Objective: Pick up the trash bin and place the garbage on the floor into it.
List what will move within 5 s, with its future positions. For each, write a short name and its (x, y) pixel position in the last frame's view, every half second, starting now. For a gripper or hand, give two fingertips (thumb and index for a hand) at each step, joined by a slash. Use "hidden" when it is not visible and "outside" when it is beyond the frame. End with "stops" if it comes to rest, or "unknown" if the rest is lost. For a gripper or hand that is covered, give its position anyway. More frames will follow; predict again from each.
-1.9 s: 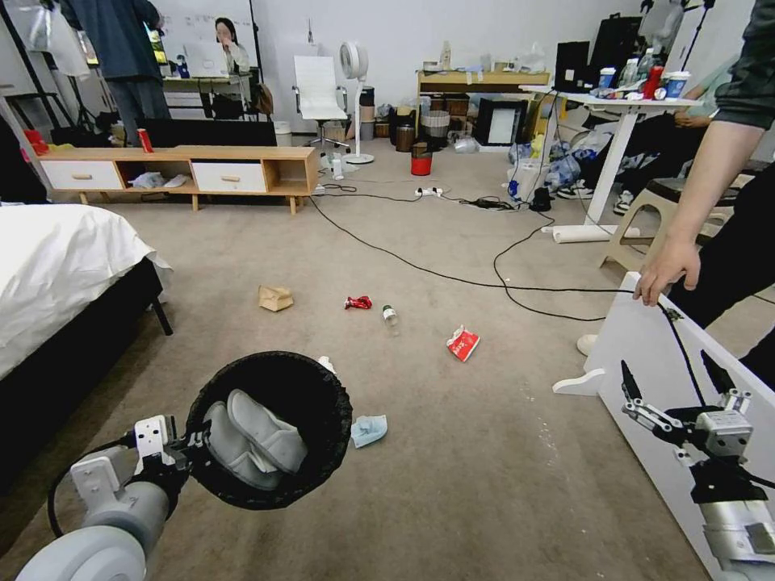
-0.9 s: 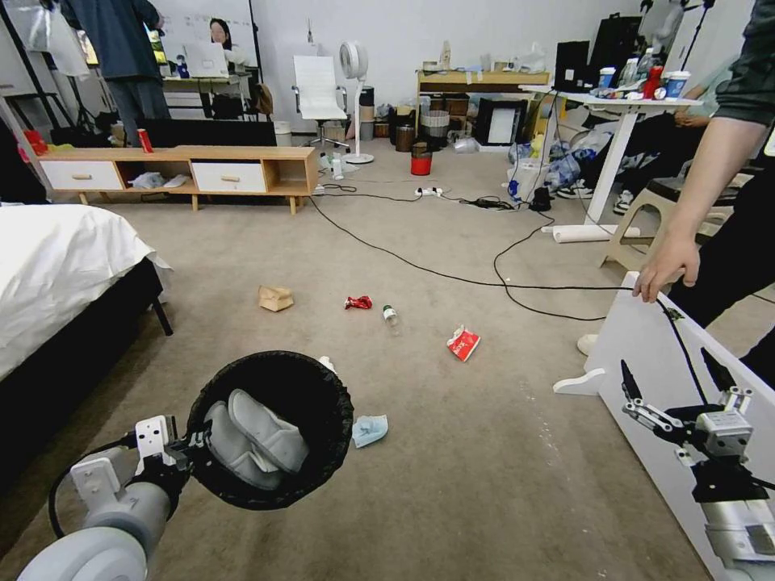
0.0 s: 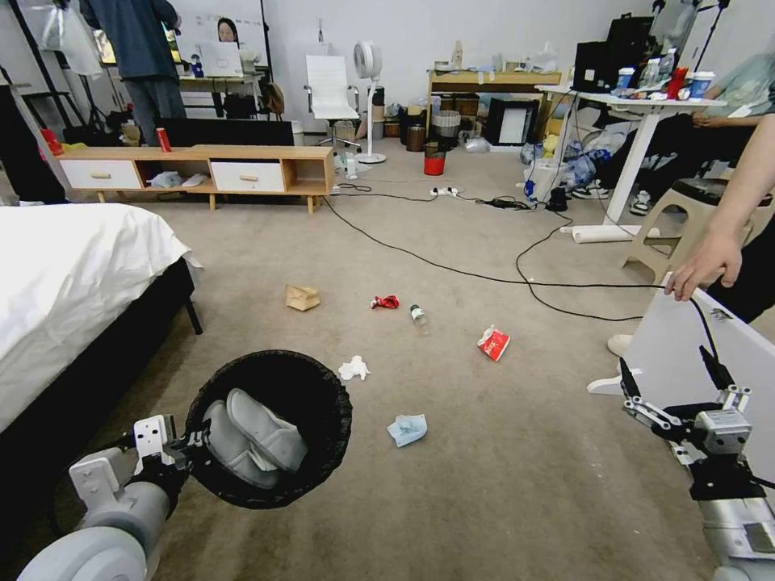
blue face mask: (408, 430) (409, 430) (409, 436) (411, 469) (416, 523) (418, 540) stops
crumpled white tissue: (354, 368) (355, 368) (355, 372) (352, 394) (352, 431) (352, 443) stops
human hand: (727, 286)/(682, 300) (711, 286)/(668, 299) (703, 290)/(661, 302) (719, 307)/(676, 318) (753, 329)/(709, 338) (767, 332)/(722, 340) (765, 333)/(731, 345) (764, 341)/(742, 355) (767, 349)/(751, 362) (772, 356)/(761, 367) (773, 359)/(766, 368)
robot's right gripper: (704, 354)/(624, 364) (717, 354)/(634, 363) (703, 353)/(622, 366) (705, 354)/(624, 367) (706, 352)/(625, 365) (706, 359)/(626, 370) (584, 404)/(536, 435) (501, 468)/(471, 510) (454, 466)/(428, 506) (420, 478)/(399, 521) (439, 501)/(420, 543)

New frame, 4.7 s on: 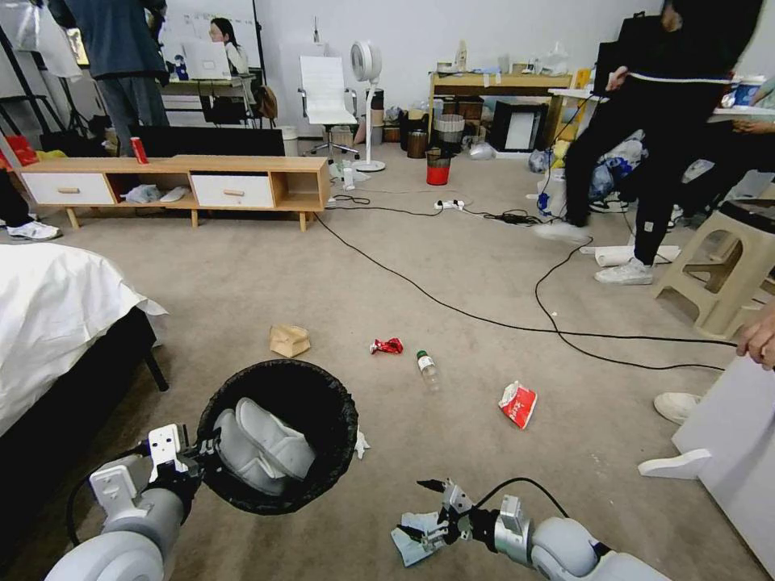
blue face mask: (418, 539) (418, 539) (418, 539) (418, 539) (418, 539) (418, 539) (417, 540) (415, 535) (419, 495) (422, 413) (394, 375)
robot's right gripper: (423, 488)/(404, 531) (456, 513)/(437, 555) (476, 509)/(455, 546) (463, 505)/(443, 542) (447, 507)/(428, 545) (433, 505)/(413, 541) (422, 517)/(406, 548) (418, 528)/(413, 537) (418, 496)/(418, 497) (428, 404)/(428, 404) (393, 365)/(393, 365)

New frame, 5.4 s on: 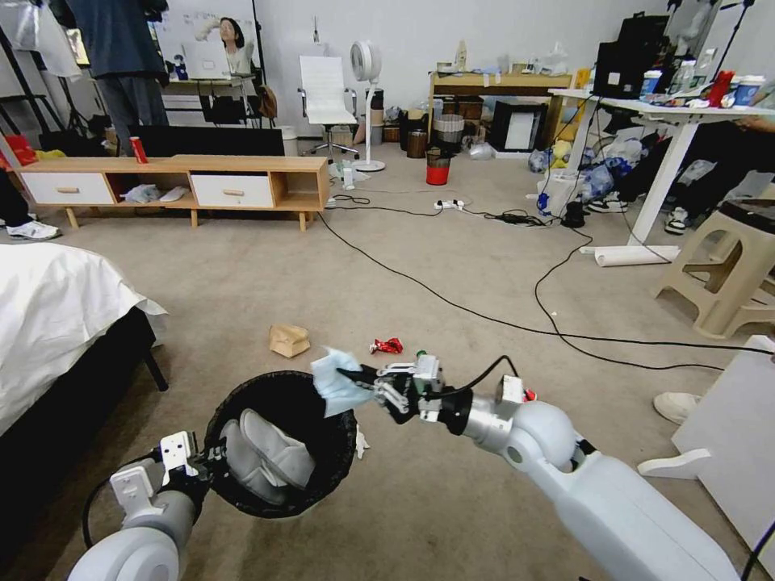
blue face mask: (343, 381) (300, 403) (300, 409) (298, 454) (296, 471) (295, 472) (295, 469) stops
crumpled white tissue: (352, 442) (352, 442) (352, 442) (352, 442) (352, 442) (354, 441) (357, 440) (361, 440) (366, 440) (372, 440) (374, 464)
robot's right gripper: (364, 370)/(364, 370) (301, 392)/(301, 392) (305, 397)/(302, 403) (315, 384)/(296, 420) (324, 375)/(295, 429) (428, 294)/(383, 313) (459, 314)/(413, 327) stops

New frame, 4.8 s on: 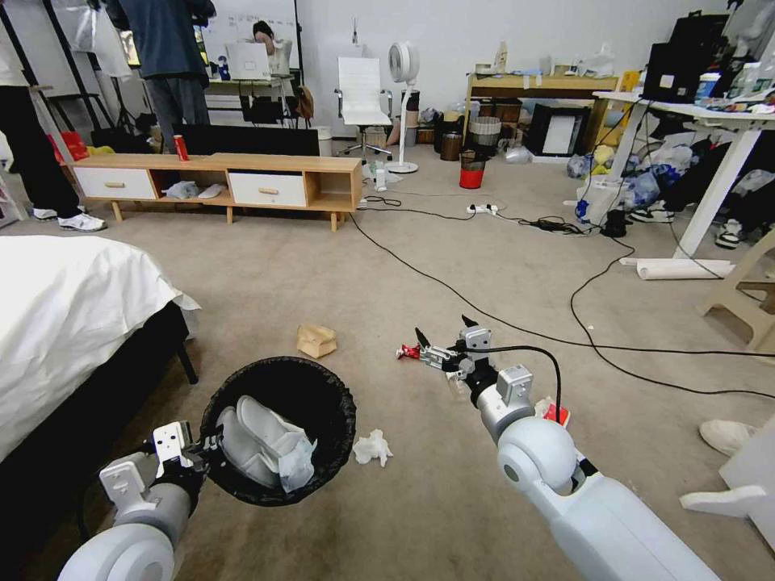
crumpled white tissue: (373, 448) (375, 489) stops
robot's right gripper: (463, 320)/(417, 332) (462, 320)/(415, 332) (462, 339)/(417, 354) (443, 407)/(406, 434) (409, 448)/(377, 481) (383, 462)/(353, 495) (374, 468)/(344, 500) (384, 466)/(355, 495) (393, 467)/(365, 494) (402, 466)/(374, 493) (395, 467)/(373, 489)

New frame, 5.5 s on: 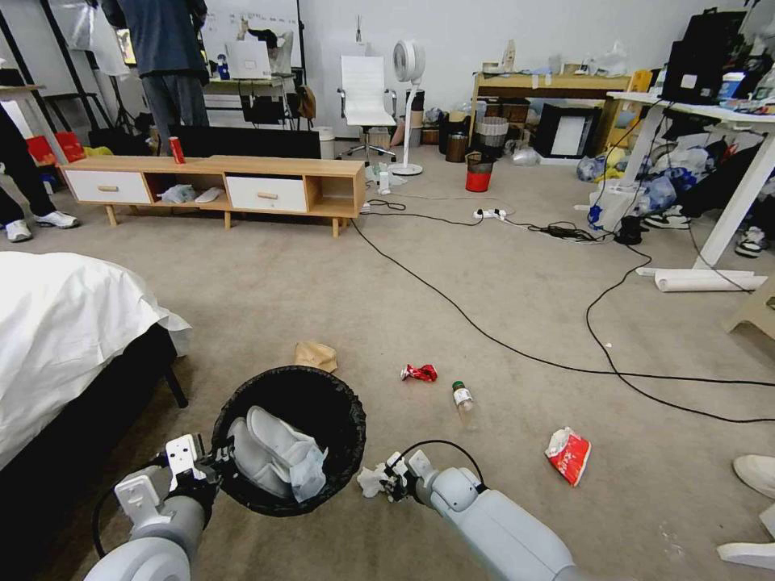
trash bin with black liner: (288, 441) (287, 441) (285, 441) (282, 440) (282, 444) (288, 456) (294, 459) stops
crumpled white tissue: (377, 482) (377, 479) (378, 462) (392, 408) (408, 339) (389, 306) (335, 350) (325, 399) (316, 448) (308, 487) (306, 485)
robot's left gripper: (228, 441)/(230, 440) (225, 441)/(227, 441) (225, 442)/(227, 441) (222, 439)/(223, 438) (223, 445)/(224, 445) (229, 455)/(231, 454) (237, 456)/(239, 455) stops
robot's right gripper: (390, 475)/(383, 482) (385, 474)/(385, 474) (386, 465)/(386, 465) (399, 399)/(399, 399) (433, 329)/(432, 329) (395, 300)/(395, 300) (345, 370)/(345, 370) (327, 440)/(327, 440) (328, 440)/(323, 451) (338, 421)/(318, 463) (393, 334)/(352, 365)

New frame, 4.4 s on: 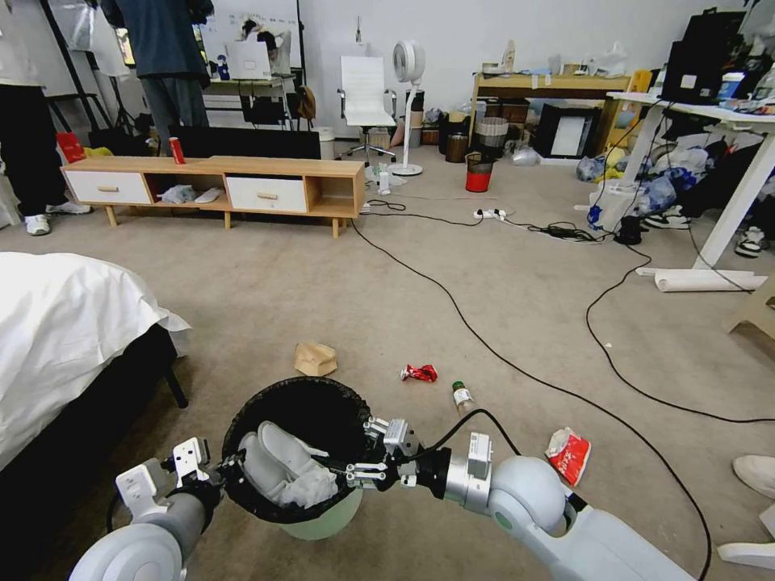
human hand: outside outside outside (621, 392)/(590, 398) (654, 393)/(629, 390) outside outside outside outside outside outside
robot's right gripper: (335, 425)/(318, 461) (367, 365)/(331, 407) (471, 314)/(425, 328) (509, 311)/(461, 321) (553, 310)/(502, 316) (549, 313)/(498, 320) (547, 314)/(497, 321) (548, 314)/(498, 322) (549, 317)/(499, 323) stops

